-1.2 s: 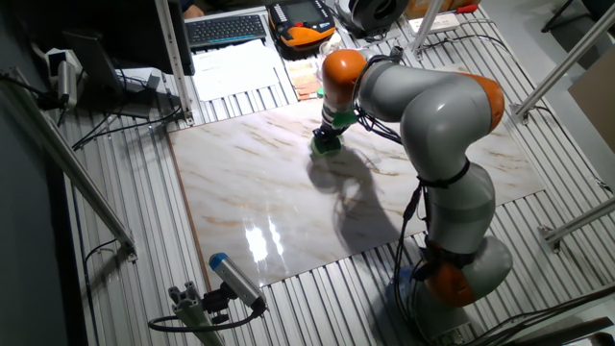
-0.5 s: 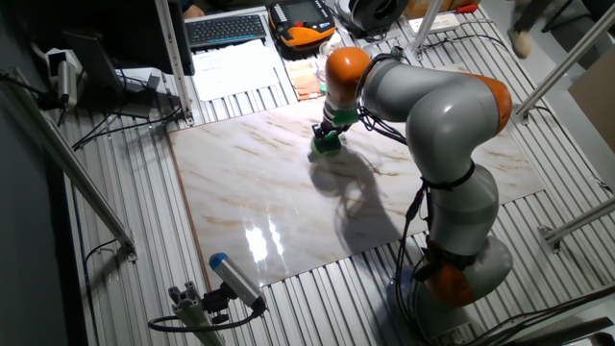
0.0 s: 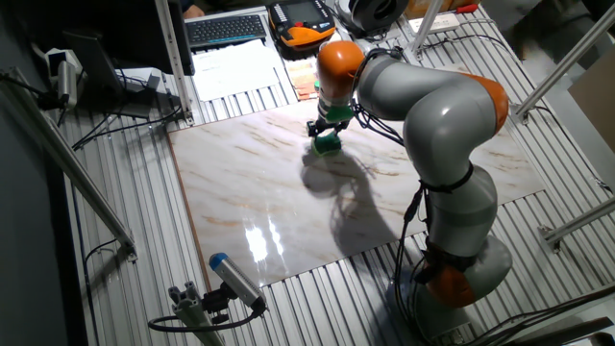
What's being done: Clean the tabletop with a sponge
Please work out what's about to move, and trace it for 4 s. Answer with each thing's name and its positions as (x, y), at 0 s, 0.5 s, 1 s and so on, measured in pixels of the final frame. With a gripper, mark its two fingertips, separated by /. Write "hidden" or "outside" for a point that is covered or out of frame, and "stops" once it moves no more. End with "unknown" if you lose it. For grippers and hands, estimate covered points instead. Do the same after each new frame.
gripper: (315, 138)/(333, 134) (319, 138)/(332, 136) (321, 138)/(331, 136) (323, 137)/(335, 134) (326, 136)/(334, 135) stops

